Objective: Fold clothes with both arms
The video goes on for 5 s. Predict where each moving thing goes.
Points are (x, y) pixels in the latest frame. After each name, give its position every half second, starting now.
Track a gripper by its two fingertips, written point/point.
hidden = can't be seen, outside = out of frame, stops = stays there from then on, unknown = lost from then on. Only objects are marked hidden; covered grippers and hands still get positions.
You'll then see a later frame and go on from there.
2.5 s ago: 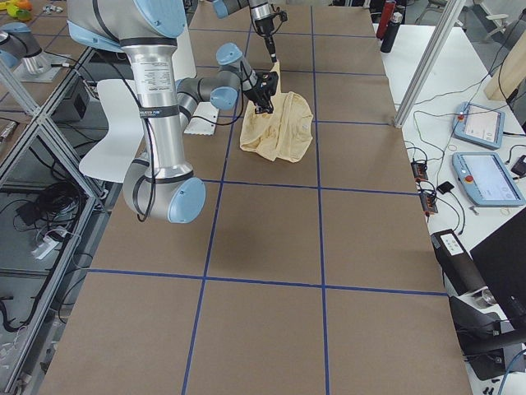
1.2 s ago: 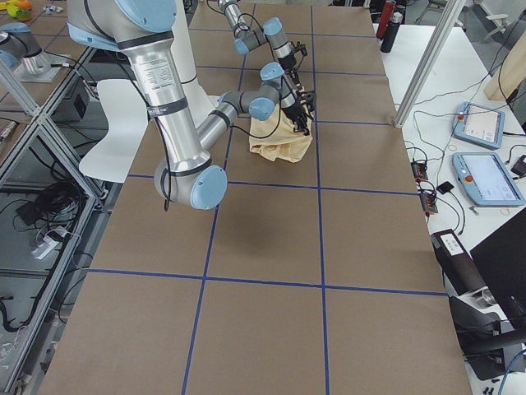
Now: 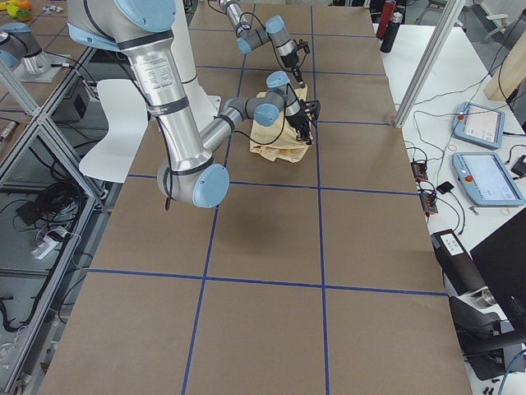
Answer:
pale yellow shirt: (281, 126) (281, 126) (281, 126) (281, 127) (281, 127) (281, 127) (281, 127) (281, 127) (281, 126) (288, 121) (302, 111)
robot's left gripper: (305, 87)/(305, 88) (305, 82)/(305, 86) (296, 74)/(293, 80) (278, 82)/(273, 88) (265, 91)/(262, 95) (264, 93)/(261, 96) (262, 96)/(259, 99) (259, 97)/(258, 100) (258, 98)/(258, 98) (278, 90)/(278, 90) (320, 79)/(320, 79)
robot's right gripper: (310, 144)/(310, 144) (312, 136)/(311, 145) (308, 130)/(308, 146) stops

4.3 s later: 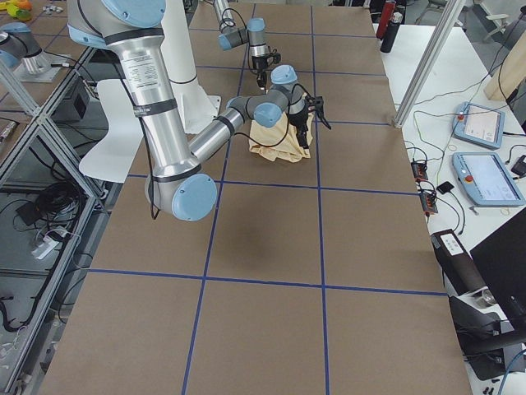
pale yellow shirt: (281, 126) (295, 116) (309, 106) (315, 102) stops
robot's left gripper: (265, 95)/(265, 95) (299, 82)/(299, 82) (340, 80)/(340, 80) (354, 75)/(352, 80) (350, 60)/(344, 70) stops
robot's right gripper: (306, 132)/(306, 148) (306, 132)/(306, 148) (306, 130)/(306, 146) (305, 127)/(305, 143) (310, 116)/(307, 131) (307, 109)/(302, 121) (301, 112)/(298, 120) (300, 114)/(297, 121) (300, 117)/(297, 123) (299, 118)/(298, 120) (296, 121)/(296, 121)

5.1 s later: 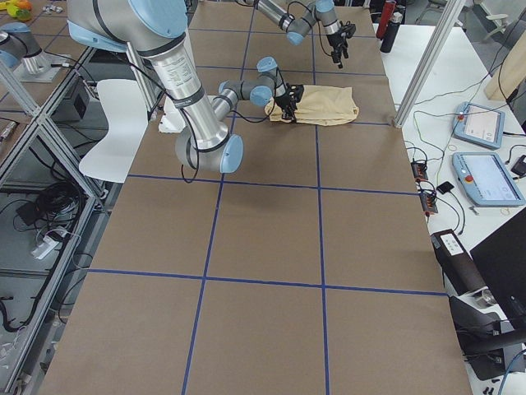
pale yellow shirt: (313, 105) (304, 114) (303, 115) stops
robot's left gripper: (348, 58)/(342, 68) (347, 59)/(341, 68) (347, 59)/(341, 68) (347, 59)/(341, 68) (347, 59)/(341, 68) (346, 59)/(341, 68) (346, 59)/(341, 68) (346, 59)/(341, 68) (346, 59)/(340, 69) (339, 60)/(334, 68) (307, 70)/(303, 74)
robot's right gripper: (294, 122)/(294, 122) (287, 132)/(287, 132) (283, 129)/(283, 130) (283, 113)/(281, 124) (278, 115)/(276, 126) (275, 118)/(275, 121) (276, 122)/(276, 122) (272, 134)/(272, 134) (271, 136)/(271, 138) (280, 120)/(278, 133) (282, 117)/(280, 133)

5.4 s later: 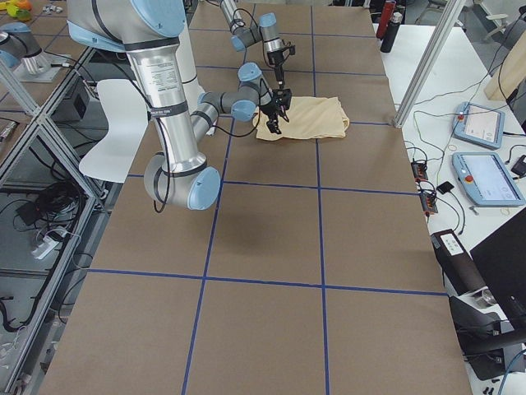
robot's left gripper: (285, 85)/(283, 89) (272, 96)/(273, 99) (269, 98)/(270, 101) (268, 98)/(269, 102) (266, 96)/(266, 100) (263, 98)/(263, 102) (263, 99)/(264, 102) (267, 97)/(266, 100) stops

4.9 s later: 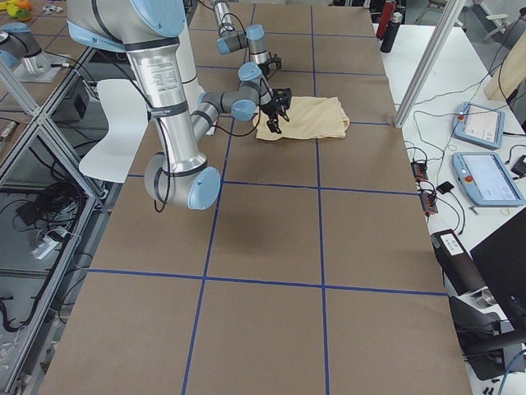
pale yellow shirt: (302, 118) (302, 118) (302, 118) (302, 118) (302, 118) (302, 118) (302, 117) (302, 117) (296, 116) (280, 115) (270, 115)
robot's left gripper: (269, 97)/(268, 101) (269, 99)/(268, 101) (269, 98)/(269, 99) (269, 98)/(269, 98) (268, 98)/(268, 98) (268, 98)/(268, 98) (268, 98)/(268, 98) (268, 98)/(268, 98) (268, 97)/(268, 97) (259, 92)/(259, 92) (240, 84)/(240, 84)
robot's right gripper: (283, 117)/(280, 133) (283, 117)/(280, 133) (283, 117)/(280, 133) (281, 117)/(275, 133) (280, 119)/(272, 133) (277, 121)/(270, 134) (278, 123)/(271, 134) (276, 127)/(274, 129) (274, 125)/(274, 126) (255, 117)/(254, 118) (238, 108)/(238, 109)

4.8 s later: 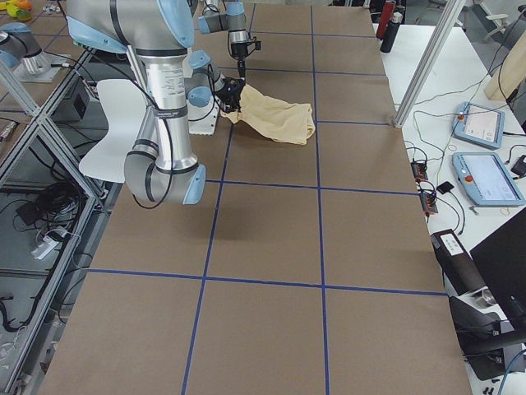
pale yellow shirt: (270, 114) (272, 116) (274, 118) (283, 120) (291, 121) (295, 122) (299, 122) stops
robot's left gripper: (244, 86)/(244, 86) (242, 84)/(242, 85) (261, 86)/(261, 86) (280, 82)/(280, 82) (292, 86)/(292, 86) (297, 90)/(297, 91) (298, 92)/(298, 93) (301, 80)/(300, 87) (303, 71)/(299, 79) (303, 70)/(299, 78) (302, 67)/(298, 75)
robot's right gripper: (241, 111)/(240, 111) (243, 108)/(242, 109) (261, 113)/(261, 114) (278, 111)/(277, 112) (293, 111)/(292, 112) (304, 113)/(304, 114) (318, 113)/(317, 115) (326, 99)/(321, 112) (302, 101)/(298, 116) (288, 109)/(286, 116) (304, 111)/(304, 111)

